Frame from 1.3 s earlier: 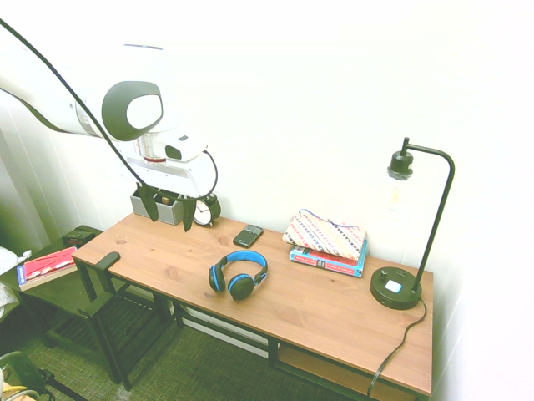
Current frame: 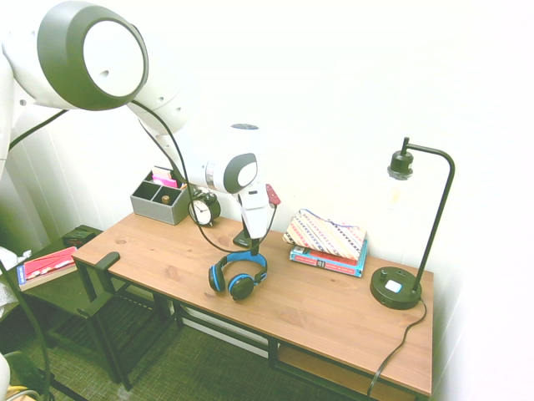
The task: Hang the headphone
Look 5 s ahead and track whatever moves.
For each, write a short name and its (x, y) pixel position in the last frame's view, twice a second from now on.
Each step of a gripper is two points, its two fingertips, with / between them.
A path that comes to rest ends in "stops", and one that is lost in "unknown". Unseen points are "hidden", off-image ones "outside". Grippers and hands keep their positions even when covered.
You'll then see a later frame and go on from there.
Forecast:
blue and black headphones: (238, 275) (242, 274) (247, 265) (249, 252) (250, 240) (251, 229) (208, 235) (153, 246) (98, 257) (94, 280) (91, 301)
gripper: (255, 256)/(249, 238) (259, 260)/(255, 242) (262, 260)/(259, 248) (262, 258)/(261, 255) (261, 249)/(260, 248) (252, 213)/(252, 213) (183, 183)/(183, 183) (107, 209)/(107, 209) (80, 241)/(80, 241) (70, 267)/(70, 267) (68, 290)/(68, 290)

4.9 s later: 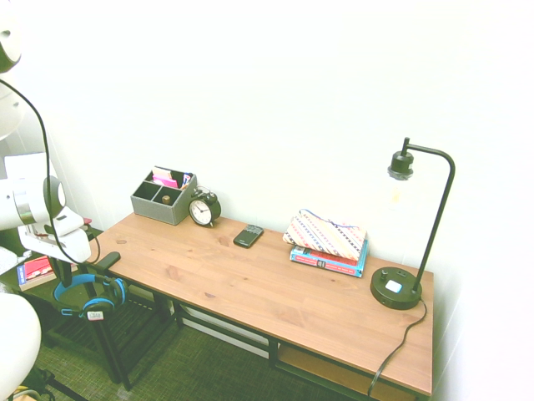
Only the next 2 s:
blue and black headphones: (91, 297) (89, 310) (94, 316) (103, 315) (110, 314)
gripper: (68, 284)/(68, 284) (66, 298)/(66, 298) (75, 301)/(75, 301) (81, 297)/(74, 295) (125, 227)/(107, 224)

